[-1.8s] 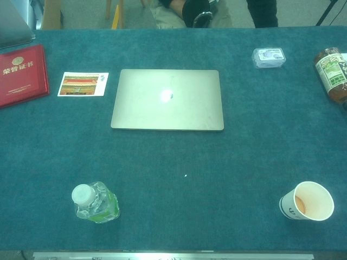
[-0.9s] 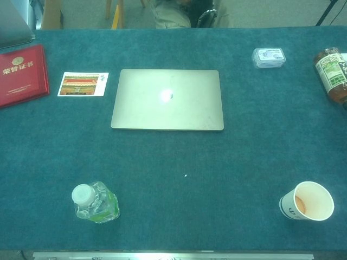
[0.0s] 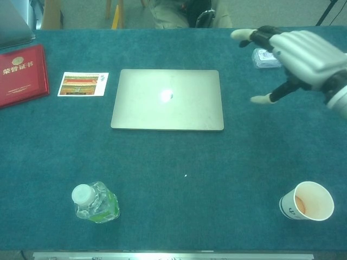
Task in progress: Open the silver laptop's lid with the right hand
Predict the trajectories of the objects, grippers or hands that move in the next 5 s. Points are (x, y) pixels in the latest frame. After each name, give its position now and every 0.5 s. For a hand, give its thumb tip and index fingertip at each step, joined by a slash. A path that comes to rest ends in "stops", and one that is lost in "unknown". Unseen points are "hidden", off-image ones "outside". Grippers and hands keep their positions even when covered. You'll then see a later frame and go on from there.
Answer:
silver laptop: (168, 100) (168, 100) (168, 100) (168, 100) (168, 100) (168, 100) (168, 98) (167, 95) (165, 91) (166, 89) (169, 86)
right robot hand: (252, 100)/(232, 35) (211, 115)/(187, 57) (182, 129)/(155, 79) (175, 134)/(150, 89) (168, 133)/(144, 90) (164, 133)/(141, 91) (163, 131)/(141, 90) (161, 122)/(141, 87) (158, 112)/(138, 79) (158, 99)/(136, 64) (165, 85)/(143, 49)

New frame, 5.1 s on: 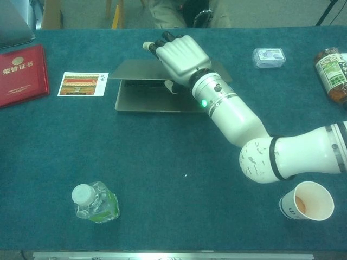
silver laptop: (170, 86) (170, 84) (171, 83) (170, 83) (170, 83) (170, 83) (169, 83) (170, 79) (170, 67) (170, 59) (171, 54)
right robot hand: (166, 82)/(144, 46) (166, 76)/(144, 39) (166, 74)/(145, 38) (165, 74)/(144, 38) (165, 74)/(143, 39) (164, 75)/(142, 40) (163, 74)/(142, 39) (169, 54)/(149, 16) (182, 31)/(166, 2) (192, 19)/(179, 0) (201, 8)/(188, 0)
left robot hand: outside (7, 120)/(25, 95) (42, 125)/(65, 101) (71, 126)/(94, 104) (91, 127)/(114, 109) (106, 124)/(128, 107) (112, 125)/(133, 110) stops

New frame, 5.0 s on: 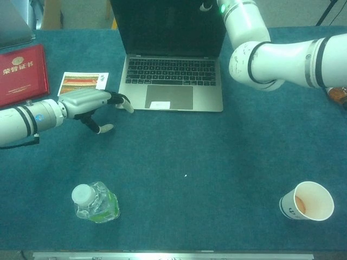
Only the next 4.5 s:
right robot hand: (201, 8)/(188, 0) (207, 0)/(194, 0) (214, 0)/(201, 0) (211, 0)/(200, 0) (204, 1)/(200, 0) (246, 0)/(237, 0) (307, 23)/(300, 0) outside outside outside
left robot hand: (112, 126)/(132, 111) (111, 125)/(132, 110) (111, 125)/(131, 110) (109, 123)/(129, 108) (101, 112)/(121, 95) (75, 88)/(94, 68) (25, 72)/(42, 46) outside outside outside

